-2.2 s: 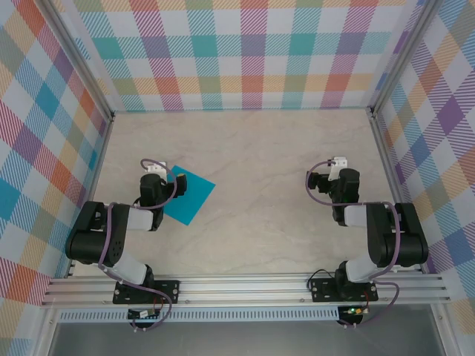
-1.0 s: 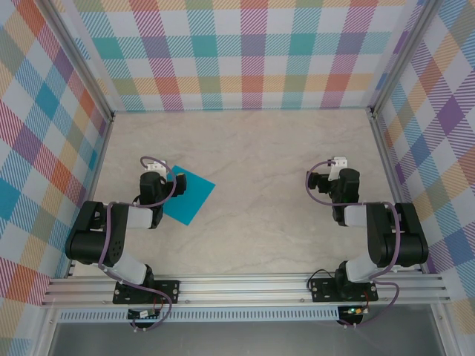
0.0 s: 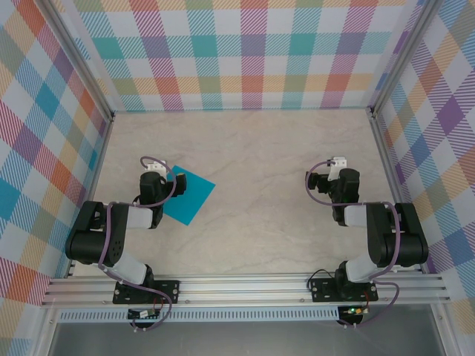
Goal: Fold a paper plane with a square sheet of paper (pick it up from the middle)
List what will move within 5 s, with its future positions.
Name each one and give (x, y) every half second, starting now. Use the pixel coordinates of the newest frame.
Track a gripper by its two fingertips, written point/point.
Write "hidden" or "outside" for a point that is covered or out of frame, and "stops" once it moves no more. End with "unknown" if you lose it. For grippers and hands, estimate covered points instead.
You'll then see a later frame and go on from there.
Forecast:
blue square paper sheet: (181, 194) (181, 194) (181, 194) (184, 194) (188, 194) (192, 194) (201, 200) stops
robot's left gripper: (155, 176)/(180, 175) (156, 174)/(180, 174) (142, 161)/(167, 153) (163, 192)/(184, 180) (172, 206)/(191, 194) (191, 209)/(209, 197) (209, 213)/(229, 200) (173, 222)/(193, 207) (169, 225)/(191, 210) stops
robot's right gripper: (311, 171)/(335, 170) (308, 172)/(332, 170) (311, 163)/(335, 164) (296, 181)/(312, 192) (279, 193)/(295, 203) (278, 197)/(296, 207) (268, 203)/(286, 212) (226, 197)/(247, 202) (215, 195)/(236, 201) (218, 197)/(238, 202) (200, 191)/(219, 195)

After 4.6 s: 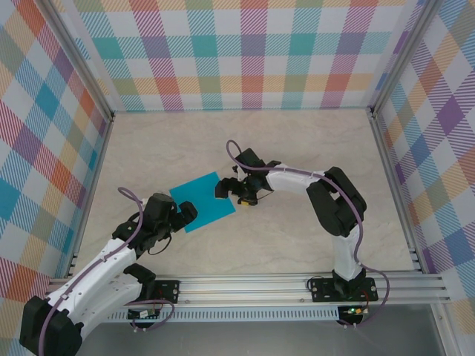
blue square paper sheet: (202, 201) (202, 201) (217, 205) (225, 208) (233, 211) (240, 214) (246, 218) (250, 220) stops
robot's left gripper: (170, 224)/(191, 211) (168, 225)/(190, 212) (171, 223)/(193, 210) (179, 221)/(200, 209) (180, 219)/(201, 207) (175, 215)/(197, 204) (177, 213)/(199, 202) (187, 212)/(208, 201) (190, 213)/(211, 203) stops
robot's right gripper: (218, 197)/(237, 202) (201, 194)/(221, 199) (218, 200)/(238, 203) (246, 208)/(266, 215) (227, 195)/(245, 200) (230, 202)/(248, 207) (244, 208)/(262, 215) (247, 202)/(270, 207) (245, 211)/(268, 212) (240, 222)/(263, 223) (245, 228)/(267, 225)

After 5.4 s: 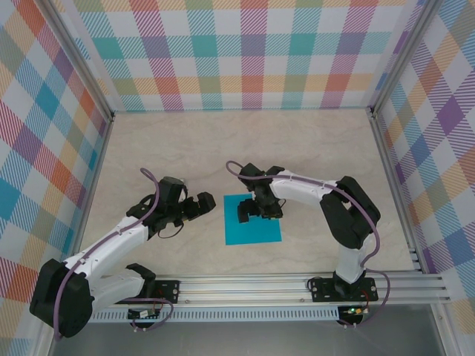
robot's right gripper: (245, 221)/(268, 218) (239, 214)/(264, 214) (239, 218)/(264, 217) (238, 219)/(263, 218) (240, 219)/(260, 218) (240, 217)/(265, 216) (238, 218)/(263, 217) (239, 219)/(261, 218) (241, 218)/(259, 218) (236, 218)/(262, 215) (239, 222)/(263, 219)

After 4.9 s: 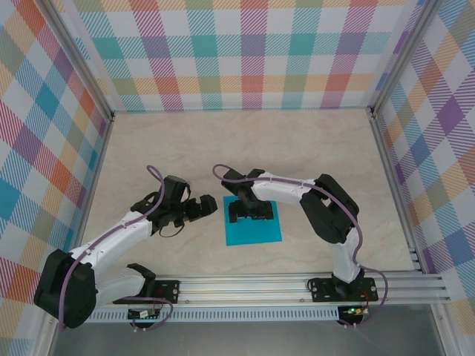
blue square paper sheet: (252, 219) (253, 218) (254, 215) (252, 215) (250, 218) (249, 219) (249, 215) (249, 211) (246, 206) (249, 210) (252, 212)
robot's left gripper: (192, 215)/(214, 206) (192, 216)/(214, 207) (191, 216)/(213, 208) (192, 216)/(213, 207) (192, 216)/(214, 207) (192, 215)/(214, 206) (192, 215)/(213, 205) (192, 215)/(213, 206) (191, 214)/(213, 204) (201, 210)/(220, 201) (217, 209)/(235, 202)
robot's right gripper: (238, 221)/(263, 219) (241, 221)/(261, 219) (247, 216)/(256, 216) (246, 207)/(252, 207) (240, 213)/(265, 213) (236, 217)/(261, 215) (239, 218)/(259, 217) (249, 216)/(256, 215) (241, 195)/(247, 197) (249, 207)/(257, 212) (254, 205)/(266, 212)

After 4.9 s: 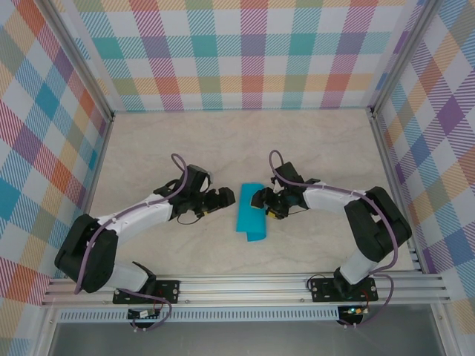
blue square paper sheet: (252, 211) (252, 212) (247, 205) (243, 200) (246, 201) stops
robot's right gripper: (253, 206)/(265, 212) (252, 210)/(262, 216) (246, 200)/(251, 204) (243, 197)/(250, 203) (248, 197)/(260, 204) (251, 201)/(265, 207) stops

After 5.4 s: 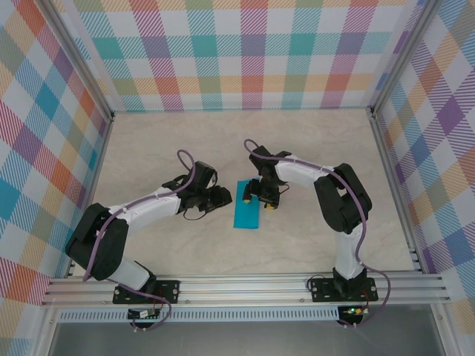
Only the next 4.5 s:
robot's left gripper: (222, 203)/(229, 200) (222, 203)/(229, 200) (223, 205)/(230, 202) (229, 201)/(232, 200) (237, 200)/(237, 200) (239, 201)/(239, 201) (239, 202)/(239, 202) (239, 201)/(239, 201) (236, 193)/(237, 193) (230, 188)/(231, 188)

